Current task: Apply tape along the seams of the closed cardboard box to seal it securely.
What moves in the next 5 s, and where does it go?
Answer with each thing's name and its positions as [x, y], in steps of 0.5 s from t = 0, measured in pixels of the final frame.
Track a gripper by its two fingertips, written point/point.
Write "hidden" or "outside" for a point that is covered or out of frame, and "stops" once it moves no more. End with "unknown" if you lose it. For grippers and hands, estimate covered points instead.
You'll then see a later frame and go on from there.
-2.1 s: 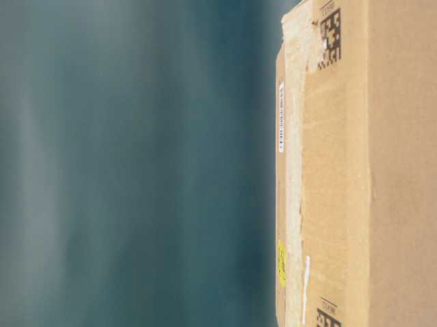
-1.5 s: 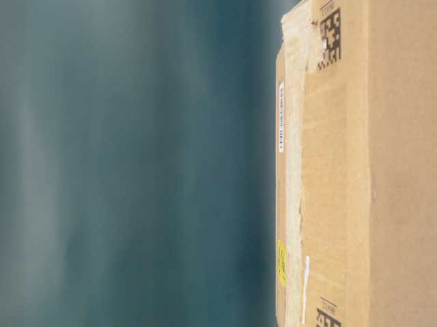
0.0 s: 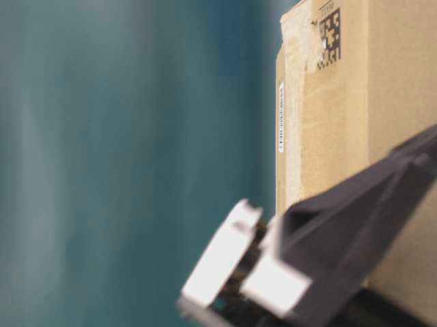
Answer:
strip of brown tape: hidden hidden hidden [355, 64] [248, 82] [211, 123] [259, 162] [278, 179] [285, 187] stops
left gripper: [436, 109]/[436, 170] [436, 58]/[436, 129] [436, 116]/[436, 123] [329, 105]/[337, 112] [171, 115]/[185, 120] [157, 147]/[168, 151] [222, 194]/[231, 202] [258, 222]/[265, 231] [278, 230]/[283, 238] stops
right gripper: outside outside outside outside outside outside outside outside outside [157, 64]/[166, 63] [173, 171]/[185, 168]

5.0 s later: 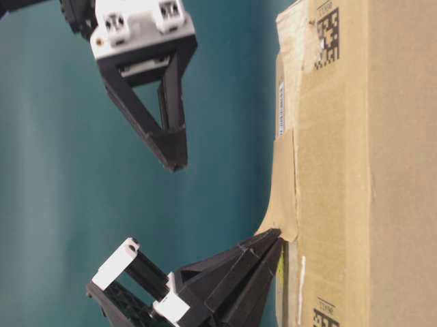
strip of brown tape: [283, 187] [284, 187] [294, 185] [297, 184] [299, 184] [301, 185] [302, 185] [299, 186] [295, 186] [296, 187] [300, 187]
left gripper: [278, 230]/[283, 238] [278, 230]/[283, 238] [292, 228]/[296, 237] [289, 224]/[296, 233] [279, 213]/[298, 239] [268, 202]/[301, 244] [253, 192]/[293, 244] [221, 190]/[248, 224] [189, 187]/[204, 203] [197, 189]/[205, 195] [259, 198]/[267, 203]
right gripper: [172, 170]/[184, 168] [258, 196]/[268, 191] [290, 196]/[301, 193] [294, 195]/[305, 192] [297, 190]/[308, 187] [300, 185]/[311, 182] [296, 181]/[307, 178] [263, 178]/[274, 175] [231, 176]/[240, 172] [229, 178]/[238, 174] [270, 185]/[278, 181]

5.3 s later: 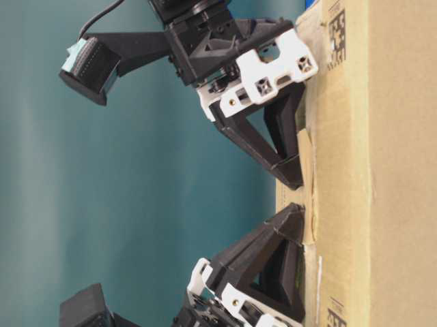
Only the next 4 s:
left gripper: [294, 204]/[303, 207] [263, 216]/[273, 220] [260, 213]/[270, 219] [296, 190]/[307, 197] [310, 217]/[321, 221] [305, 239]/[316, 244] [171, 240]/[182, 244] outside outside
right gripper: [293, 189]/[301, 185] [273, 151]/[281, 147] [269, 145]/[278, 141] [287, 187]/[298, 181] [304, 173]/[315, 169] [304, 136]/[313, 131] [171, 95]/[182, 91] outside outside

